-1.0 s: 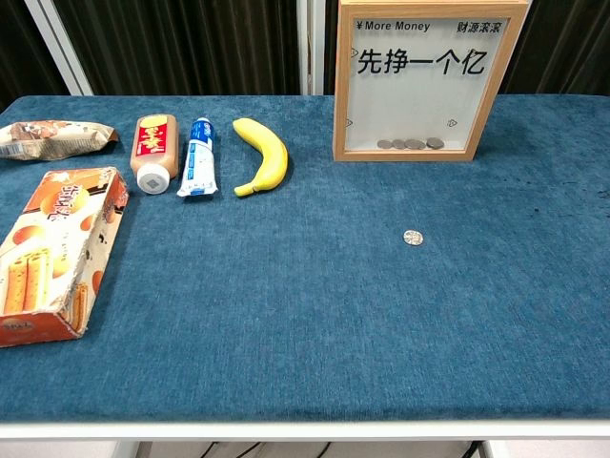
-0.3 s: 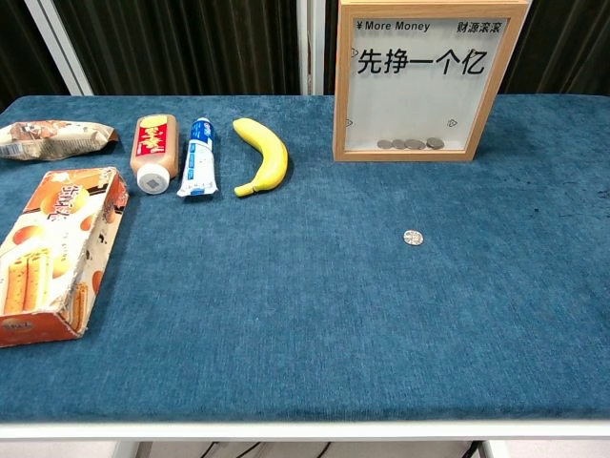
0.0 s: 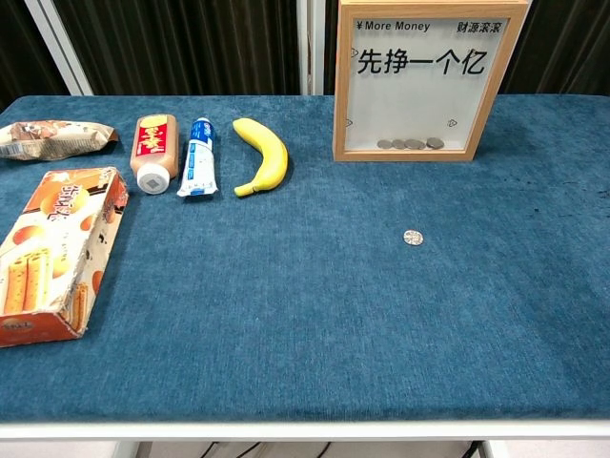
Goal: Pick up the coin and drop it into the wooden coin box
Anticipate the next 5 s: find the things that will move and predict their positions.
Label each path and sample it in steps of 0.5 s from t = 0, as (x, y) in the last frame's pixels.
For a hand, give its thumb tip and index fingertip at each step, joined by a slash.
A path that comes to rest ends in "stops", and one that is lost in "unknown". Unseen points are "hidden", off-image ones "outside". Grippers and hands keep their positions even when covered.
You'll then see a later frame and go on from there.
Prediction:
small silver coin: (413, 238) (413, 238) (413, 238) (413, 238) (413, 238) (413, 237) (413, 237) (419, 240) stops
right robot hand: outside (518, 232)/(465, 171) (474, 242)/(432, 195) (440, 249)/(411, 217) (432, 249)/(410, 223) (431, 250)/(411, 228) (428, 250)/(410, 231) (425, 248)/(414, 236) (425, 245)/(418, 236) (422, 244)/(403, 220) (423, 243)/(418, 236)

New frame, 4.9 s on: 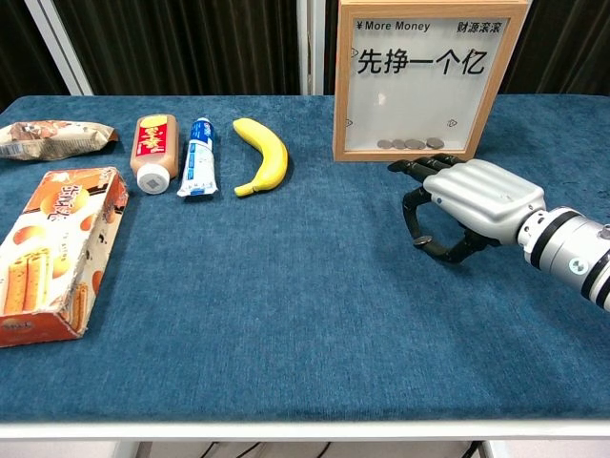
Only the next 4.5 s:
small silver coin: (422, 240) (426, 232) (438, 195) hidden hidden hidden hidden hidden hidden (419, 131)
right robot hand: (422, 244)/(417, 238) (425, 235)/(422, 229) (437, 198)/(435, 193) outside outside outside outside outside outside outside

